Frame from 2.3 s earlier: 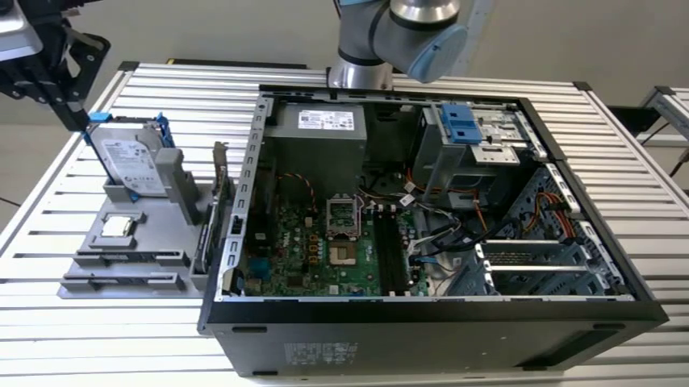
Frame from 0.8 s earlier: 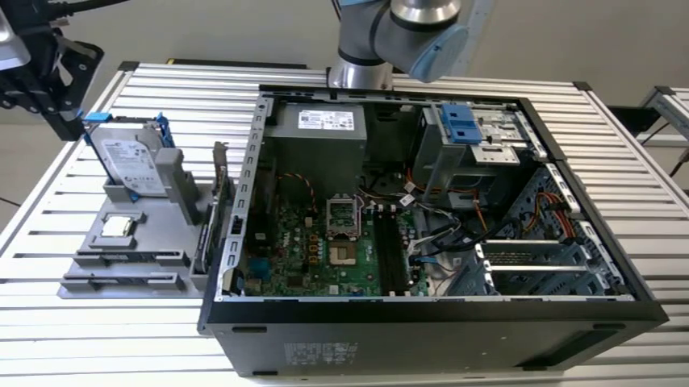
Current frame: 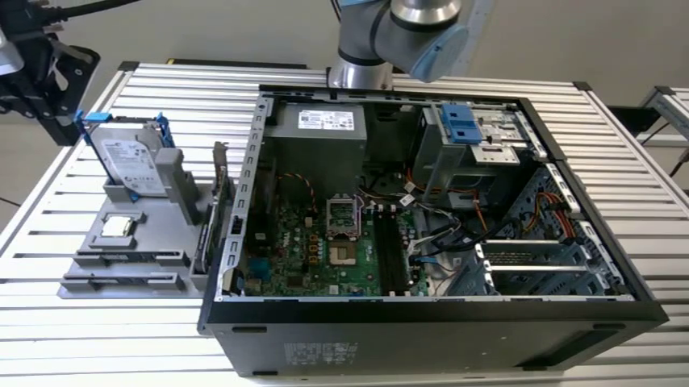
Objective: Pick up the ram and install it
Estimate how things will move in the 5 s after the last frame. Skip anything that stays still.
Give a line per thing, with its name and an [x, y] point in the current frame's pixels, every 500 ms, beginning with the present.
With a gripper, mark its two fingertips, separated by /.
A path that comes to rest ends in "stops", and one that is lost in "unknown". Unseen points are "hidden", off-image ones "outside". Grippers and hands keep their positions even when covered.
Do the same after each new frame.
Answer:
gripper: [72, 140]/[72, 140] [70, 143]/[70, 143] [68, 146]/[68, 146] [66, 149]/[66, 149] [64, 152]/[64, 152] [62, 155]/[62, 155] [60, 158]/[60, 158] [58, 160]/[58, 160] stops

